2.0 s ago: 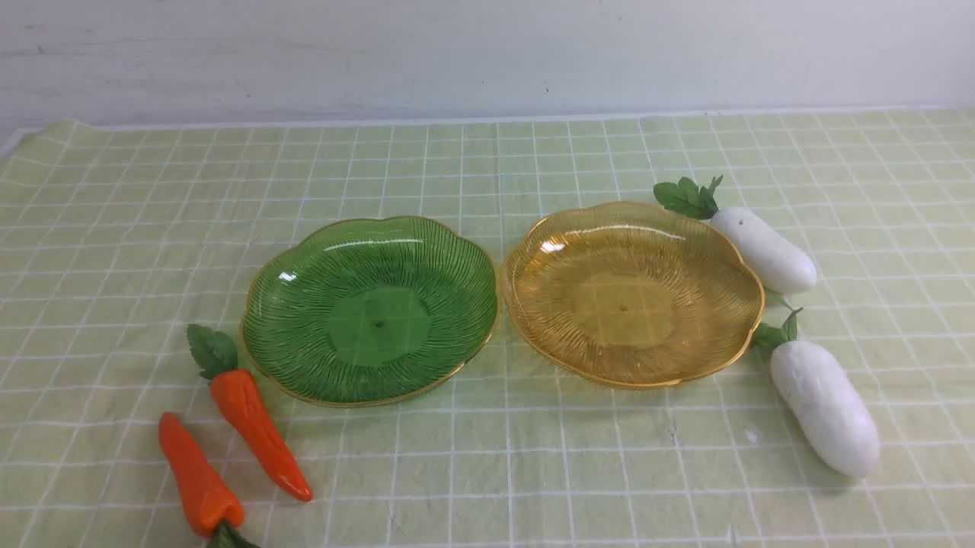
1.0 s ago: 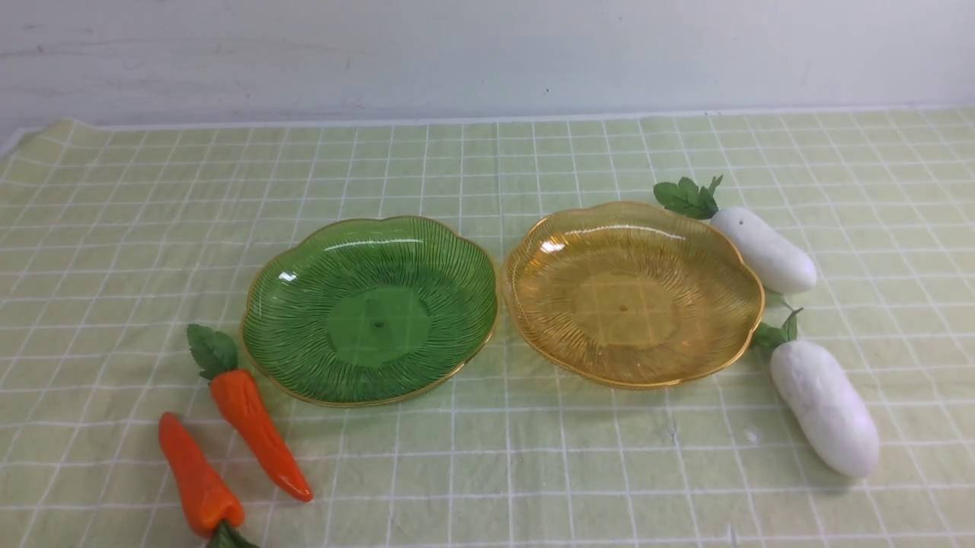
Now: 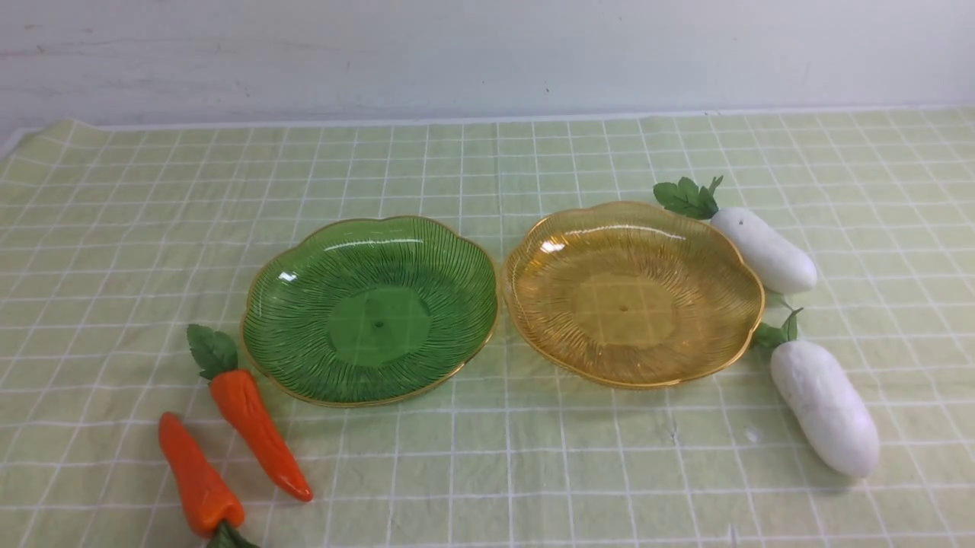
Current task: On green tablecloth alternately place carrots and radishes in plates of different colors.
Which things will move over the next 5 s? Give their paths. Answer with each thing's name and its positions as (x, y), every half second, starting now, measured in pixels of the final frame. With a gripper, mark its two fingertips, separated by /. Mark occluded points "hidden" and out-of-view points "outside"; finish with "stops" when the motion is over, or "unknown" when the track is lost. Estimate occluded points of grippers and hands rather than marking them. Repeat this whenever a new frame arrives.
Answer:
white radish with leaves: (821, 402) (821, 402) (821, 402) (821, 402) (821, 402) (818, 402) (780, 340) (719, 237) (654, 318) (632, 297) (632, 297)
robot's left gripper: outside (150, 544)/(150, 544) (165, 482)/(165, 482) outside stops
robot's right gripper: outside outside outside (973, 473)/(973, 473) (834, 391)/(884, 378) (797, 442)/(860, 424) (823, 433)/(876, 415) (699, 278)/(746, 273) (646, 334)/(697, 331) (721, 235)/(777, 209) (757, 240)/(813, 222)

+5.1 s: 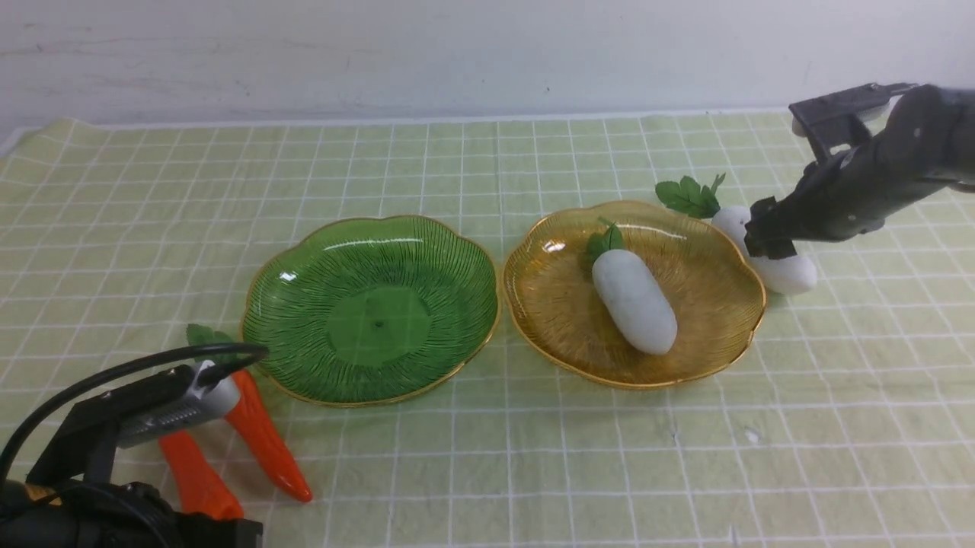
white radish with leaves: (750, 239) (748, 237) (778, 188) (709, 221) (674, 286) stops
short orange carrot: (203, 484) (203, 484) (203, 484) (203, 484) (203, 484) (199, 484) (172, 462) (174, 360) (315, 339) (352, 339) (353, 336)
robot's left gripper: outside outside outside outside outside (173, 505)/(235, 487) (170, 535)/(217, 523) (144, 378)/(195, 372) (323, 335)/(375, 327) (172, 334)/(238, 318) (175, 385)/(235, 358)
robot's right gripper: (756, 249)/(811, 232) (753, 284)/(799, 269) (799, 226)/(850, 214) (701, 263)/(748, 266) (685, 289)/(759, 289) (795, 391)/(867, 385) (811, 434)/(878, 425) (810, 434)/(877, 425) (805, 434)/(871, 425) stops

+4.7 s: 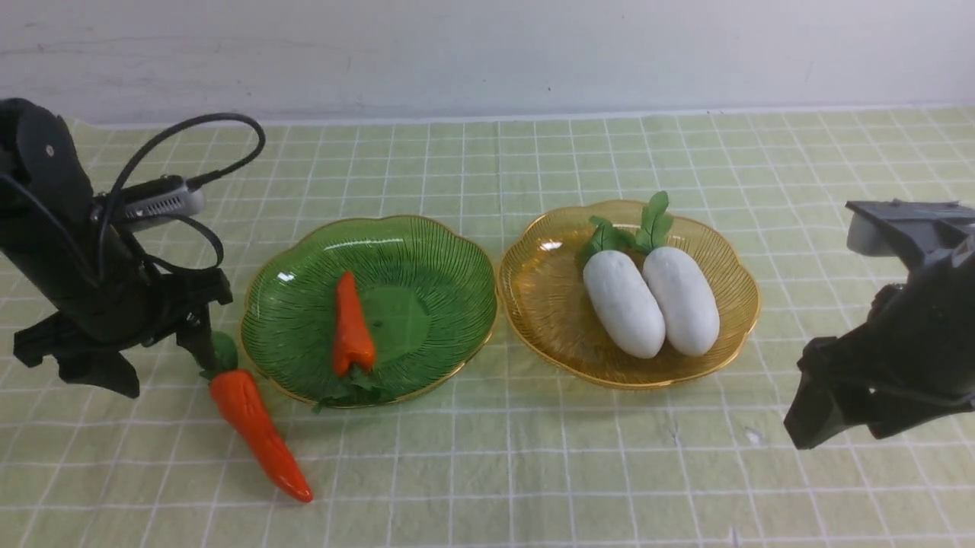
long orange carrot: (250, 414) (250, 414) (246, 403) (225, 350) (253, 289) (315, 321) (322, 319) stops
robot's left gripper: (142, 380)/(207, 360) (189, 411)/(250, 388) (225, 437)/(285, 423) (153, 453)/(185, 454) (229, 318)/(259, 317) (267, 319)/(322, 311) (259, 334)/(322, 325) (254, 344)/(318, 336) (247, 352)/(312, 345) (259, 358)/(270, 359) (214, 309)/(214, 309)
robot's right gripper: (801, 434)/(866, 425) (797, 433)/(863, 425) (797, 434)/(861, 425) (792, 434)/(855, 425) (784, 431)/(847, 422) (828, 429)/(863, 421) outside outside outside outside outside

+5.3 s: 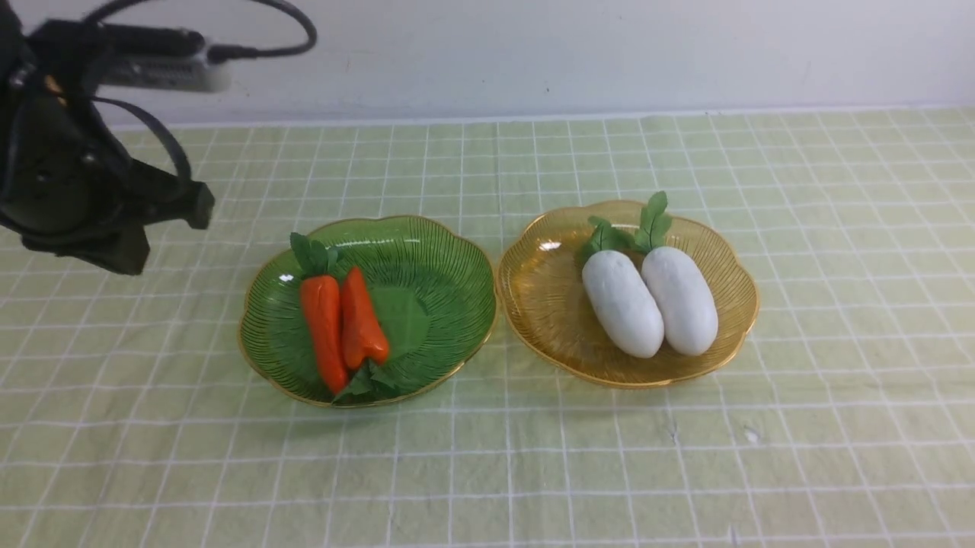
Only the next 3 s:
robot's left gripper: (138, 262)/(138, 262) outside (45, 468)/(45, 468) outside outside stops

